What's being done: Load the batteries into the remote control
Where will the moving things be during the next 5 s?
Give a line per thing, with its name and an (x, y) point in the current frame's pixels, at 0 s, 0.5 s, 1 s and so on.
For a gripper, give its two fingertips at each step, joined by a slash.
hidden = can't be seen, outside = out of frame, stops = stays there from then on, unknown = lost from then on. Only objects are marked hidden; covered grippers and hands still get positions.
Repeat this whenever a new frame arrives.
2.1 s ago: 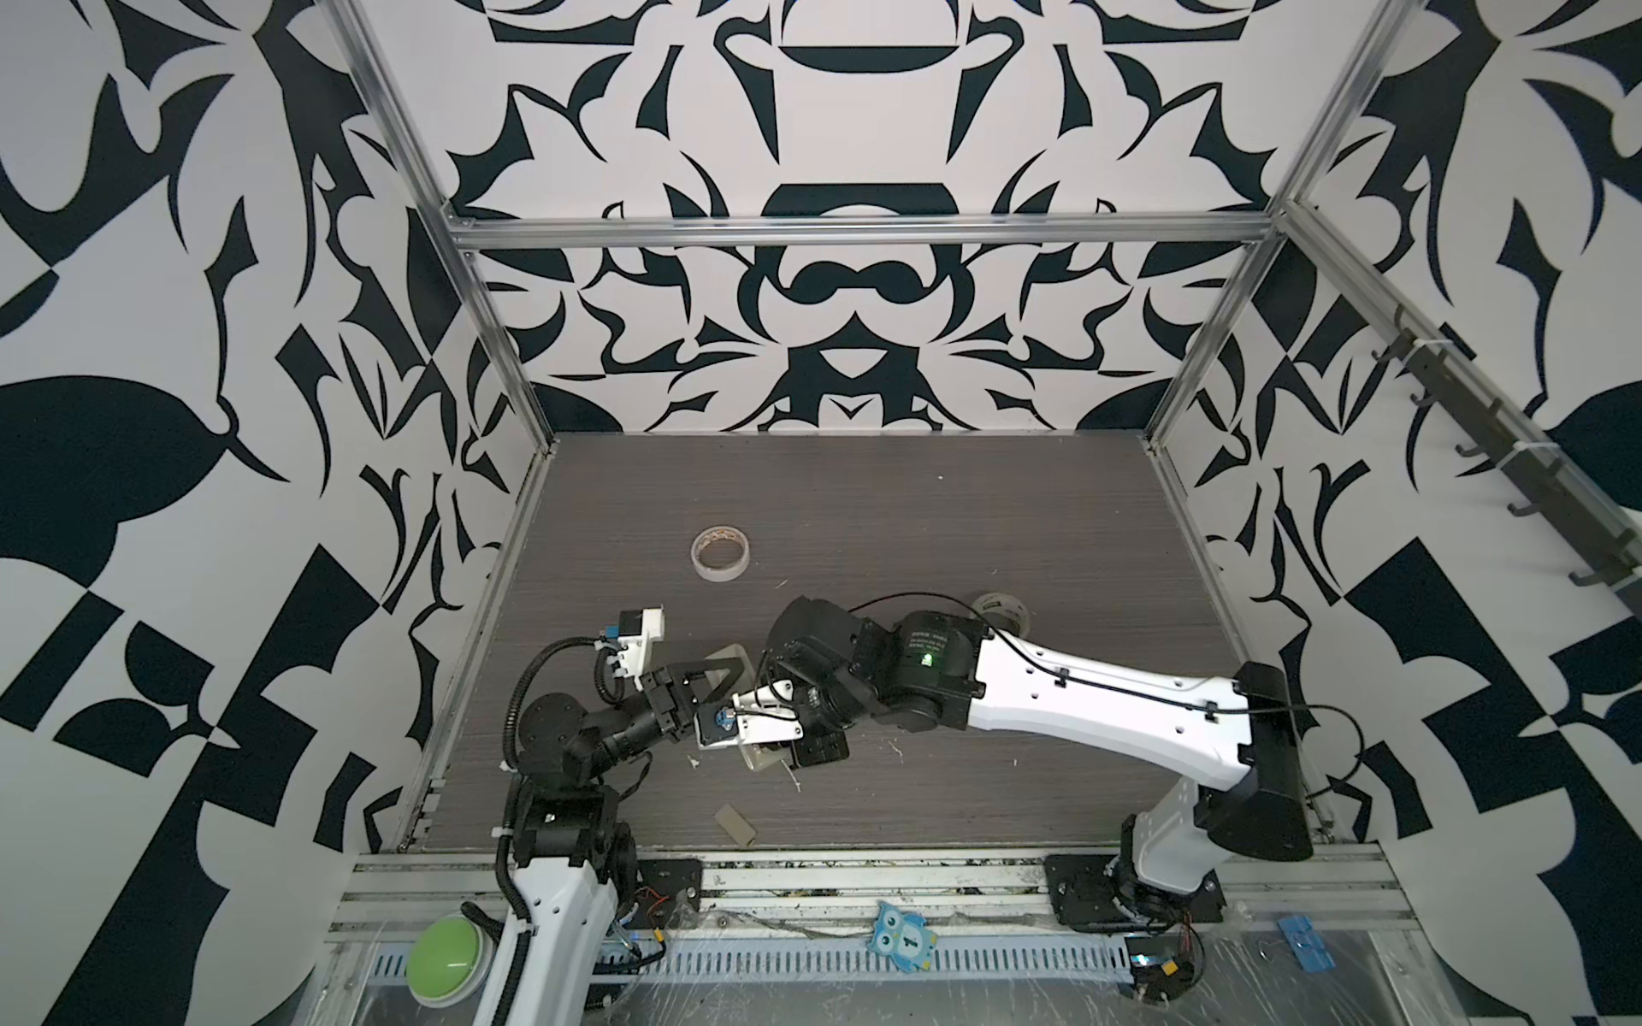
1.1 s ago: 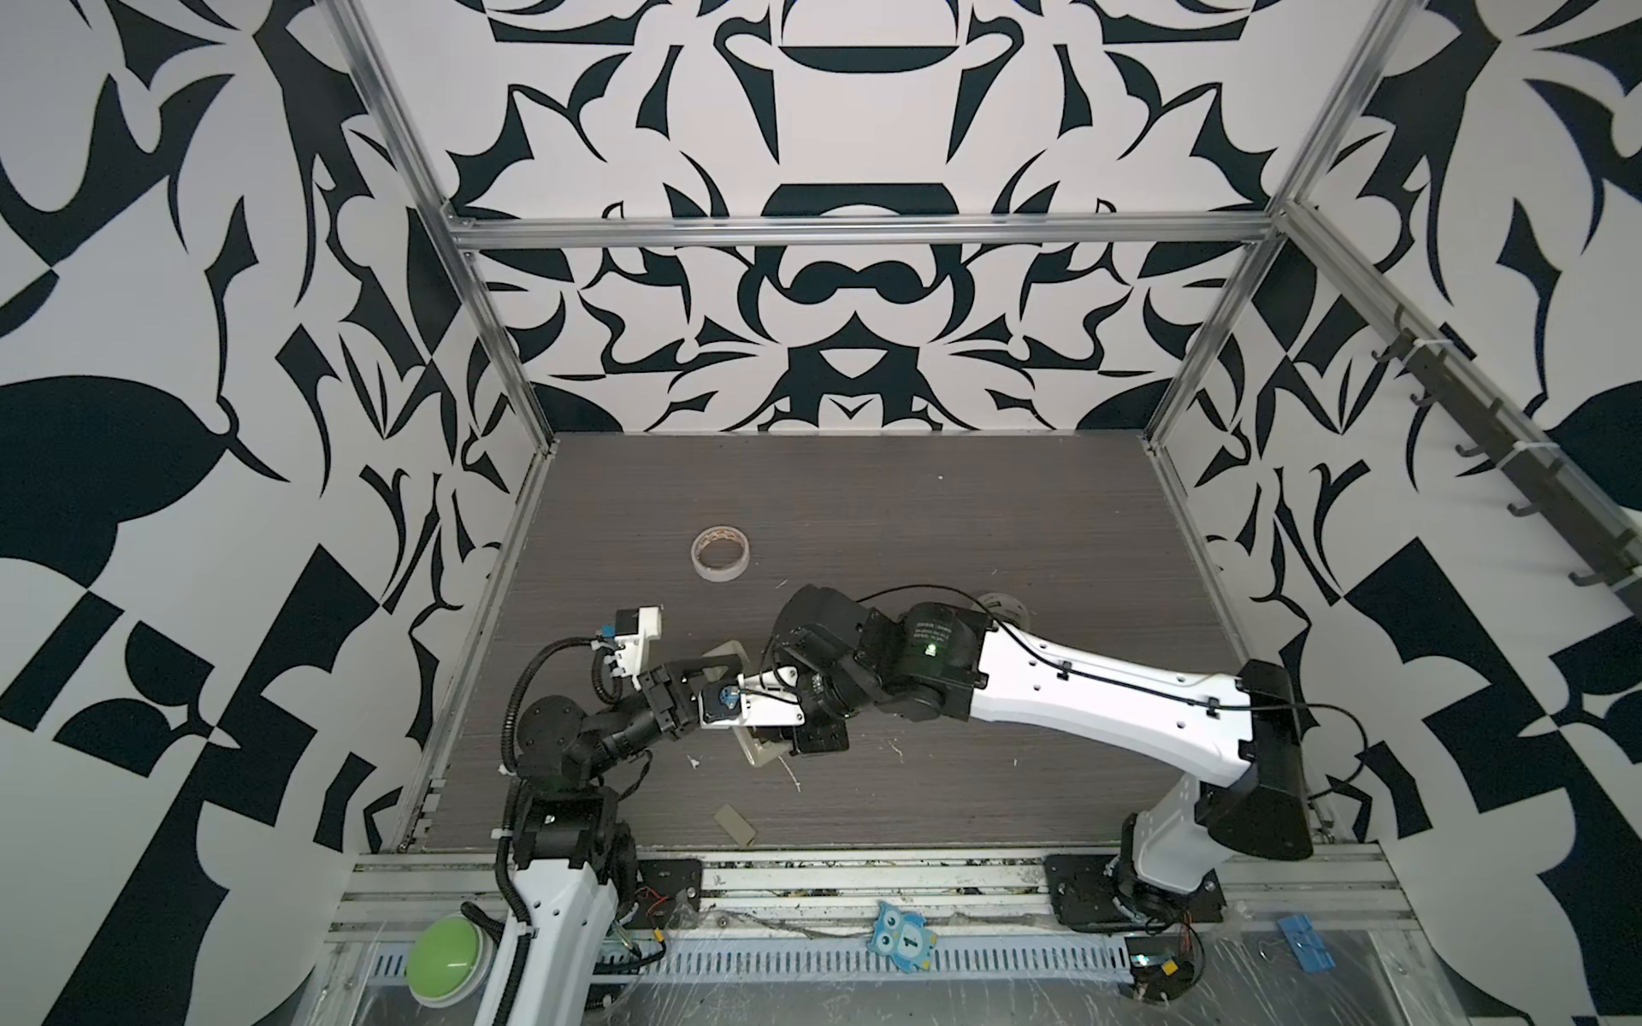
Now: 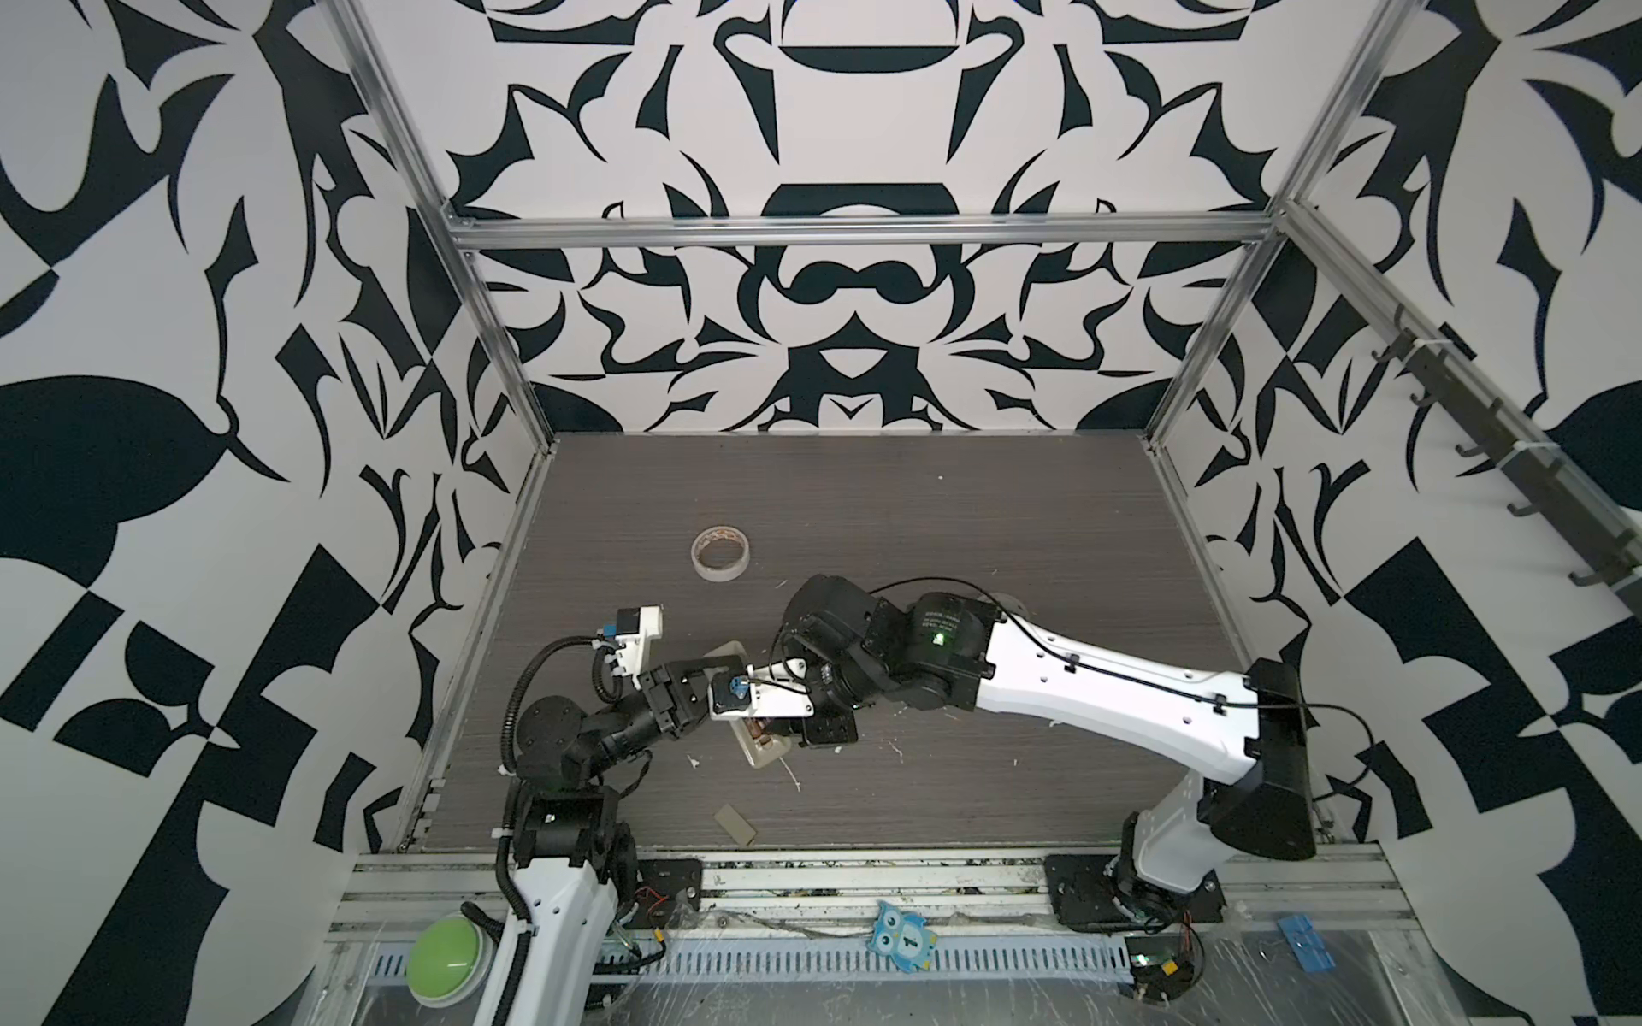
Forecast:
robot's right gripper: (768, 728)/(765, 702) (768, 728)/(765, 704) (770, 727)/(767, 705) (770, 730)/(765, 703) (770, 731)/(765, 705) (768, 735)/(763, 710) (767, 740)/(761, 714) (767, 747)/(760, 721) (757, 757)/(750, 732) stops

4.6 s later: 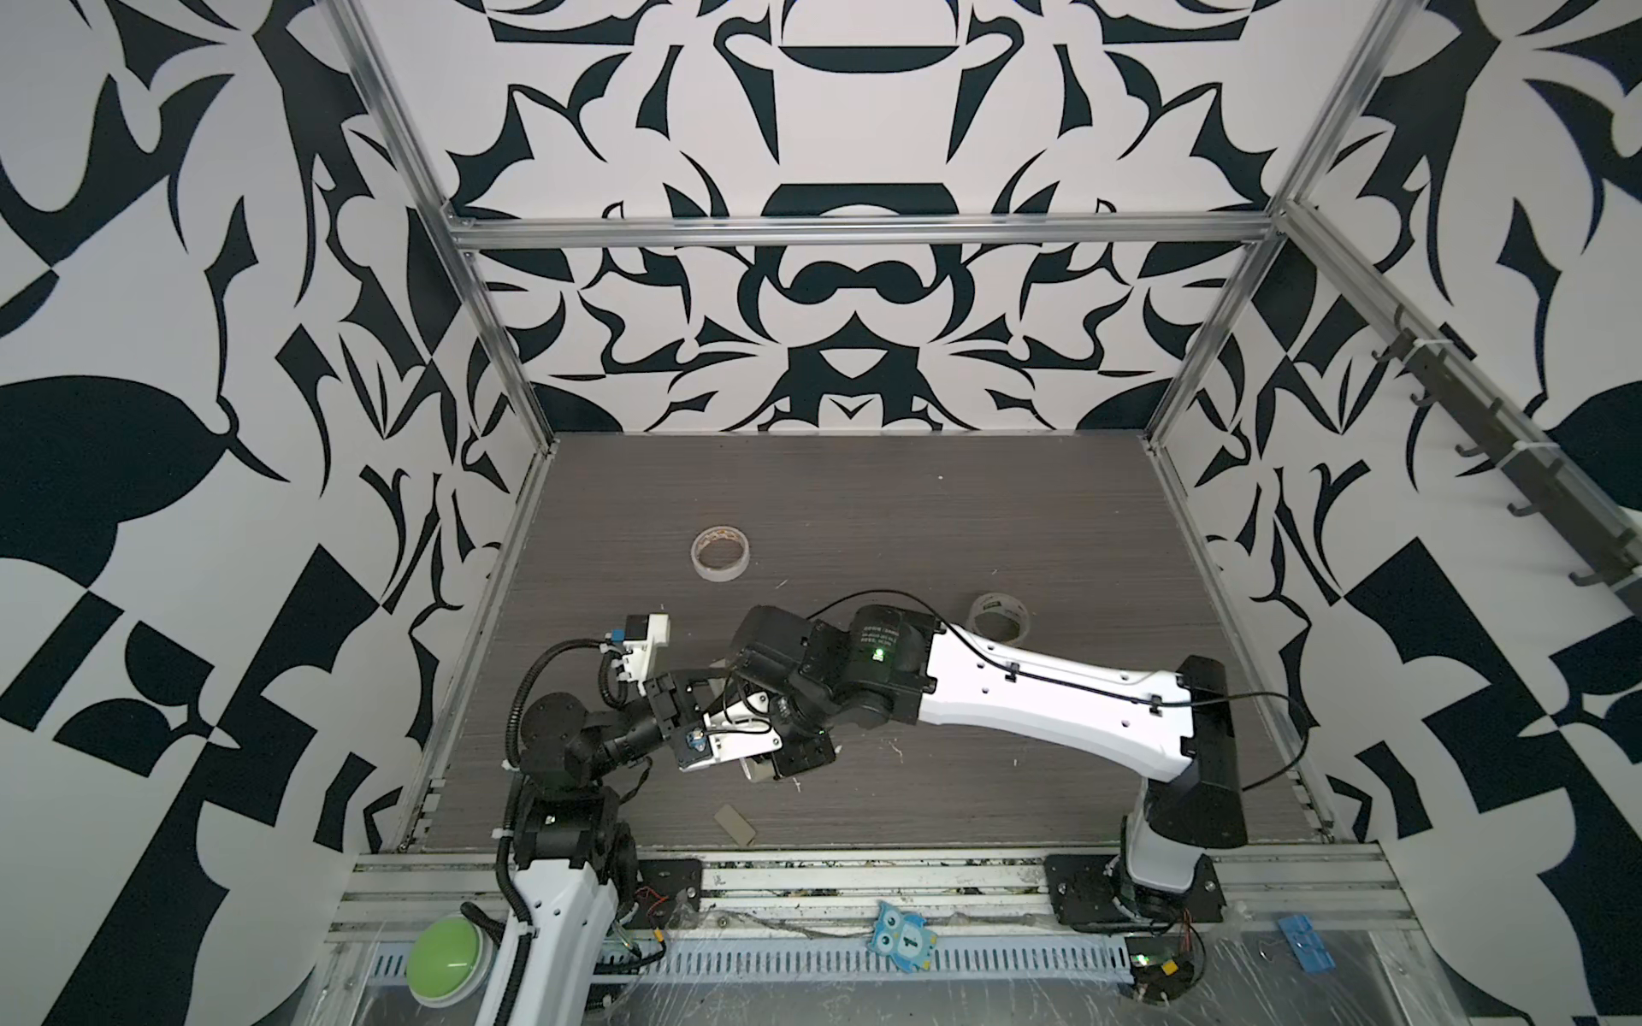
robot's right gripper: (751, 755)/(747, 741) (750, 751)/(747, 740) (747, 748)/(744, 737) (743, 721)/(742, 719) (746, 715)/(746, 713) (746, 717)/(746, 711) (775, 695)/(778, 660) (839, 649)/(851, 620) (859, 641)/(875, 616) (859, 657)/(883, 628) (855, 671)/(880, 643)

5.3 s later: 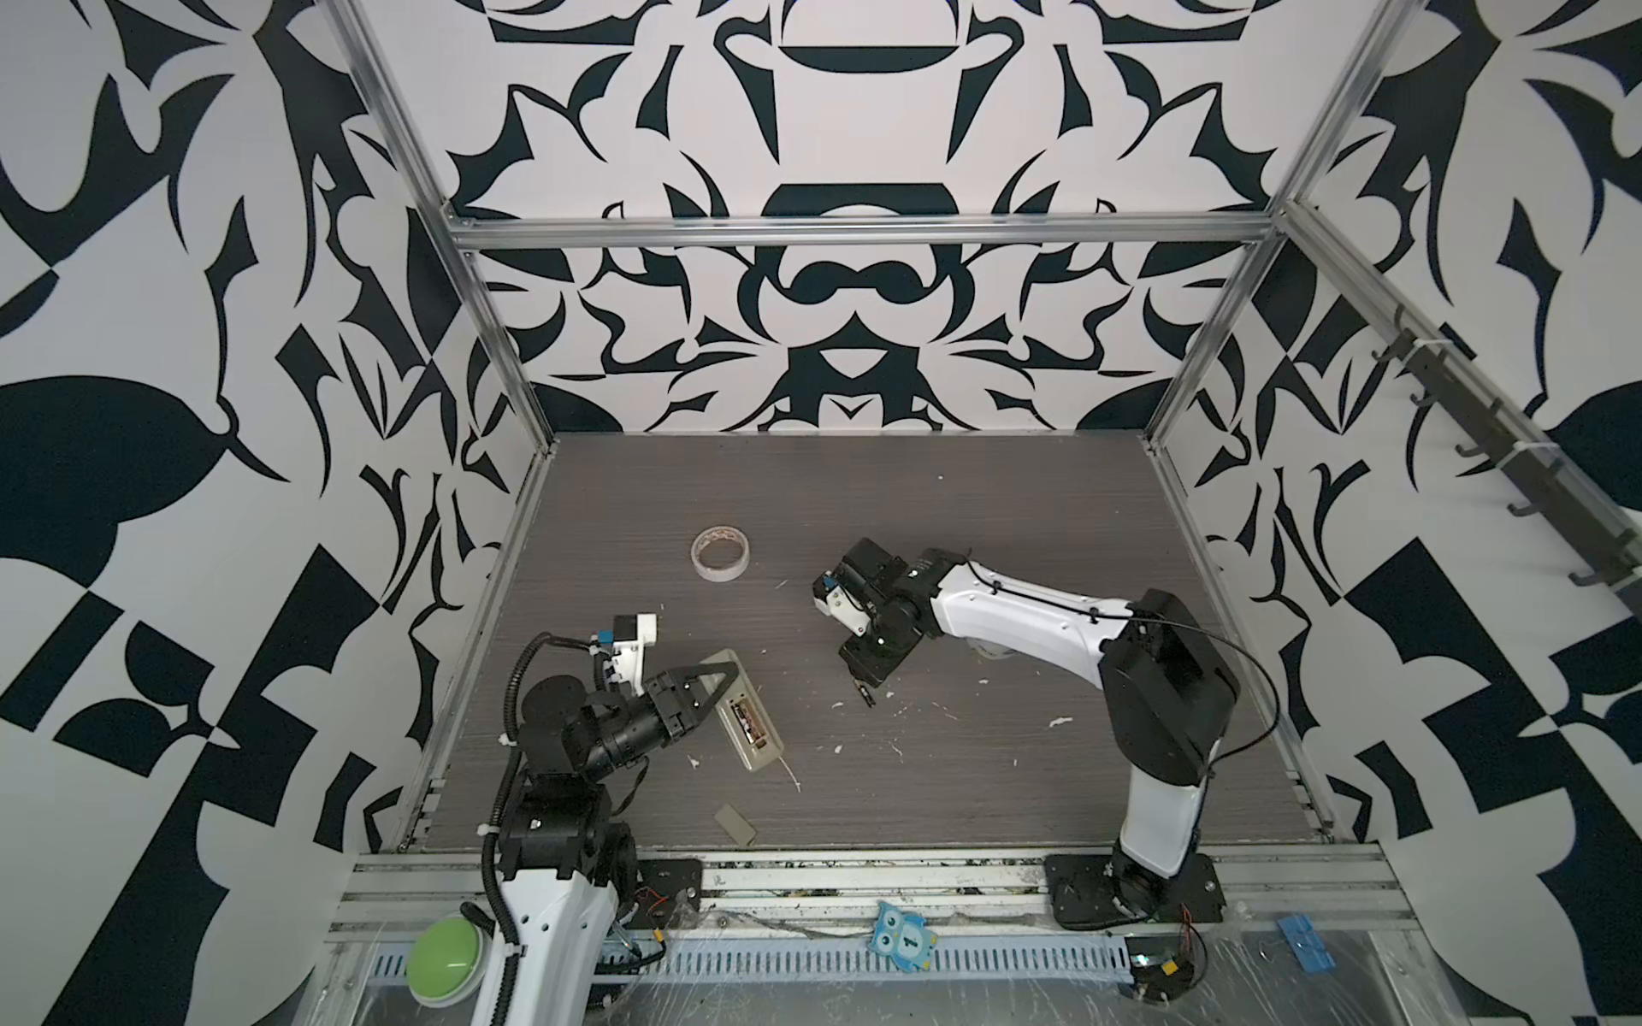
black and copper battery: (865, 695) (865, 695) (865, 695) (865, 695) (865, 695) (865, 695) (865, 695) (867, 695) hidden hidden (829, 659)
robot's right gripper: (854, 676)/(877, 651) (852, 680)/(874, 657) (849, 676)/(867, 659) (848, 686)/(866, 669) (849, 691)/(865, 676) (851, 691)/(864, 679) (853, 690)/(863, 680) (855, 688)/(860, 683) (845, 678)/(850, 674) (827, 666)/(831, 661) (815, 642)/(820, 637)

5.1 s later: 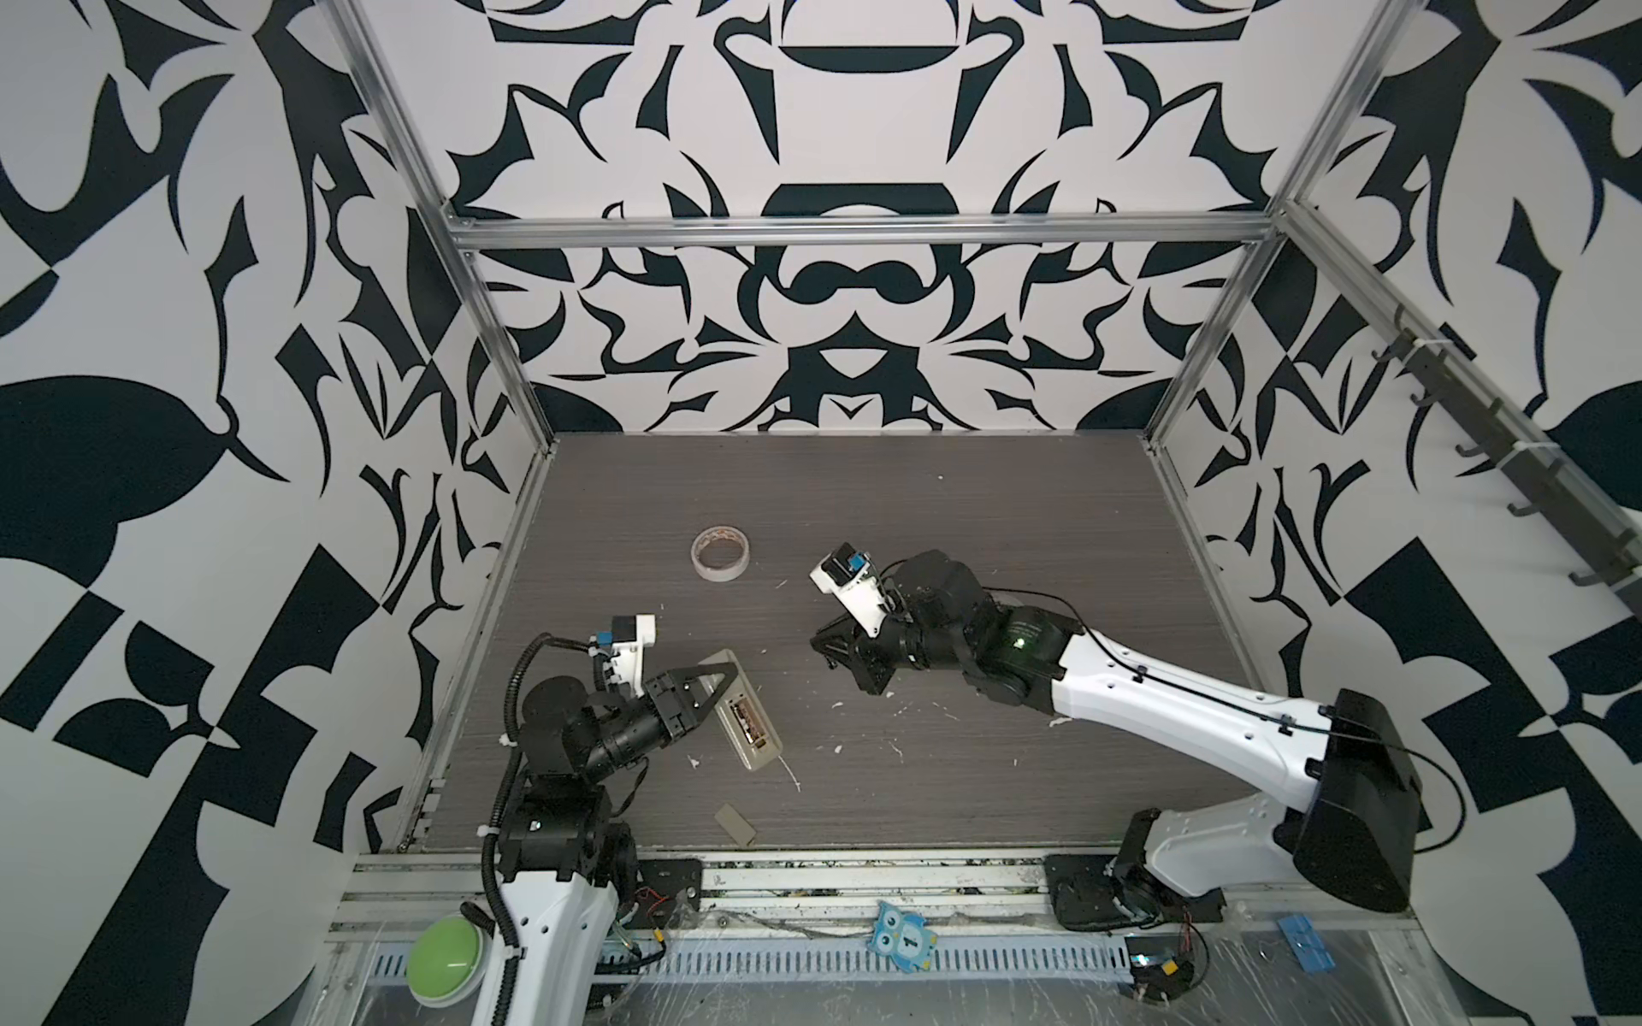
black and copper battery: (829, 659) (803, 676) (784, 699) (766, 710) (757, 708) (749, 713) stops
robot's right gripper: (813, 644)/(817, 639) (790, 663)/(793, 657) (768, 690)/(771, 683) (751, 698)/(754, 691) (742, 696)/(746, 689) stops

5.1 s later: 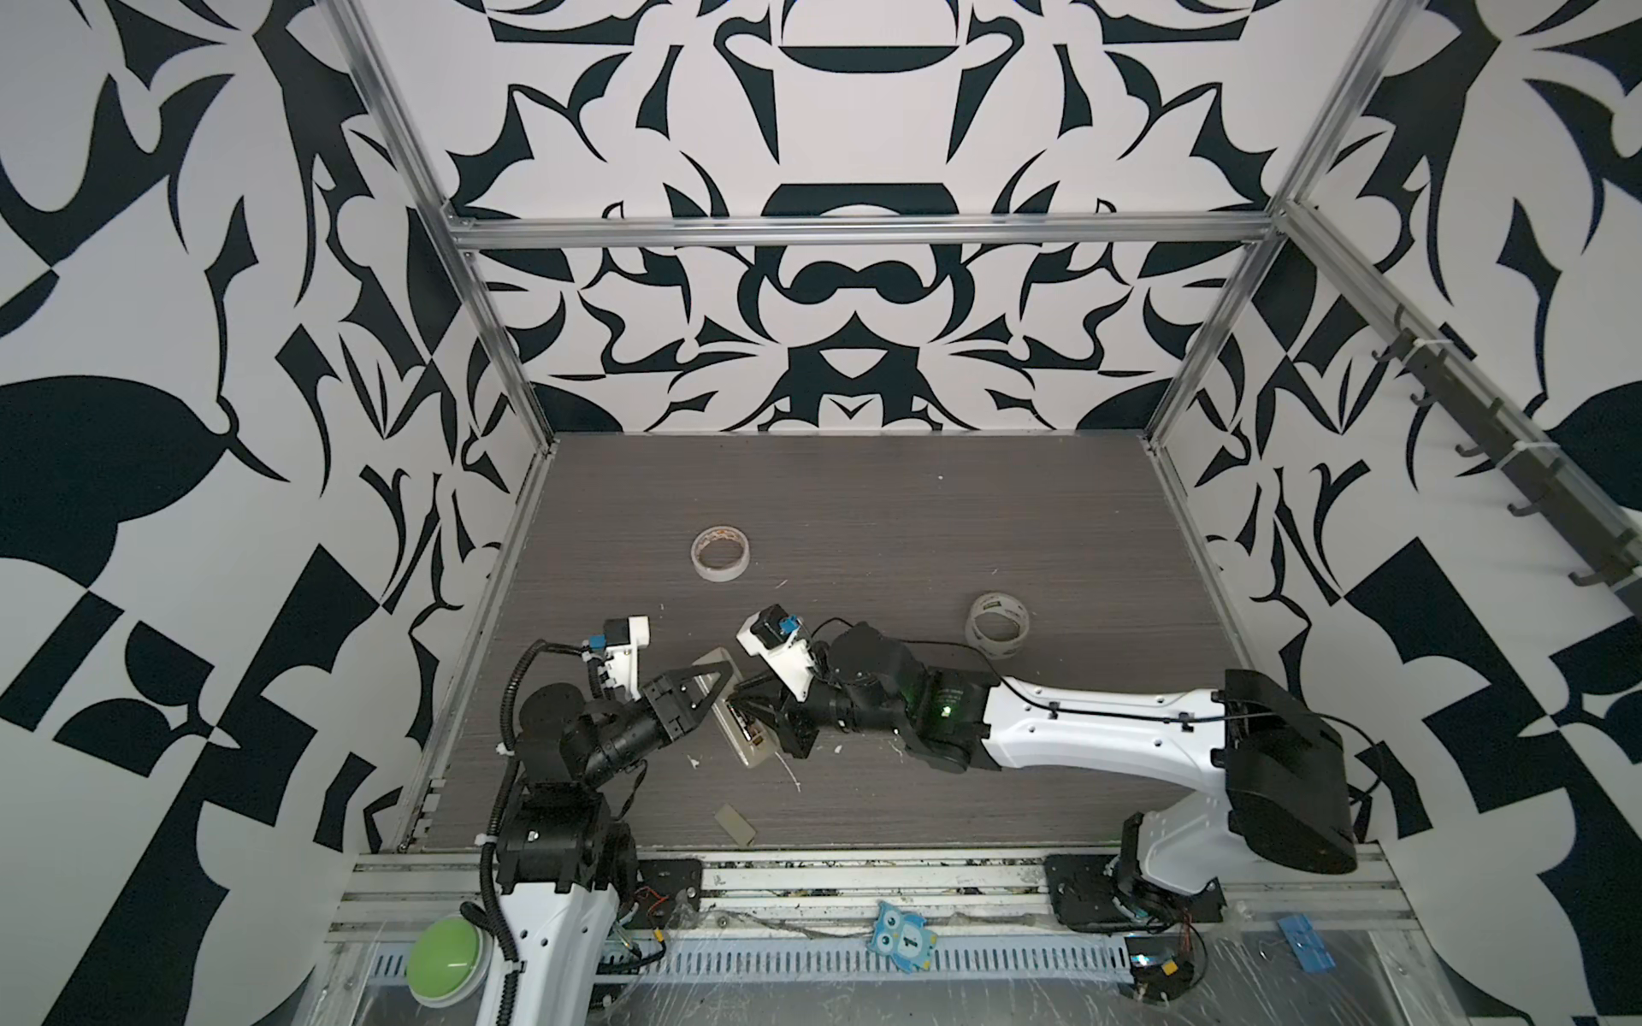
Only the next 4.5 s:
robot's right gripper: (733, 697)/(737, 691) (735, 699)/(738, 693) (735, 700)/(740, 693) (735, 703)/(746, 688) (733, 719)/(758, 681) (738, 734)/(761, 686) (758, 719)/(775, 662) (777, 714)/(783, 649) (773, 724)/(770, 683) (768, 726)/(765, 697)

